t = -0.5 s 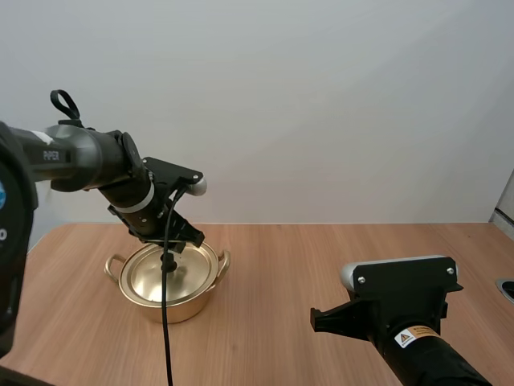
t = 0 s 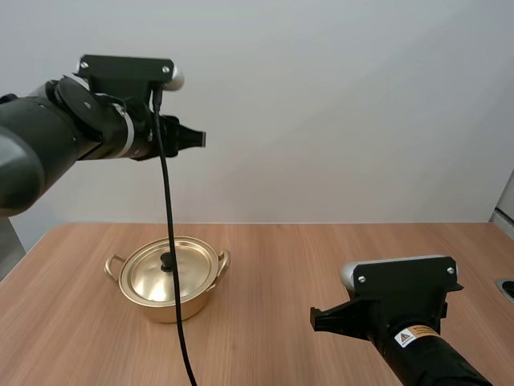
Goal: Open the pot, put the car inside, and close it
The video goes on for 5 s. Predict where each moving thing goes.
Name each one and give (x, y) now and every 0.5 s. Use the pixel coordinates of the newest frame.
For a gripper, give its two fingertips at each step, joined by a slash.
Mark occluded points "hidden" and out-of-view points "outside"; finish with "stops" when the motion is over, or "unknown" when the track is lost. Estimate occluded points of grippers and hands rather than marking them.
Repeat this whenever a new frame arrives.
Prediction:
robot's left gripper: (150, 130)/(178, 132) (130, 118)/(163, 119) (109, 156)/(146, 157) (116, 206)/(152, 209) (152, 243)/(184, 248) (162, 256)/(188, 263) (167, 254)/(172, 255) (168, 274)/(168, 274) (156, 302)/(156, 302) (153, 298)/(159, 300) (160, 272)/(164, 272)

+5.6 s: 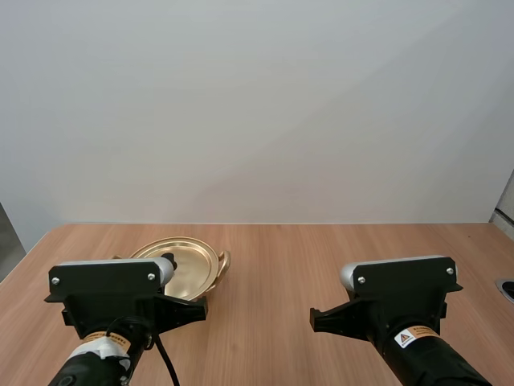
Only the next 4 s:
robot's right gripper: (353, 284)/(353, 284) (353, 284)/(353, 284) (353, 284)/(353, 284) (354, 286)/(354, 286) (354, 284)/(354, 284) (367, 281)/(367, 281) (370, 281)/(370, 281) (370, 281)/(370, 281) (370, 288)/(370, 288)

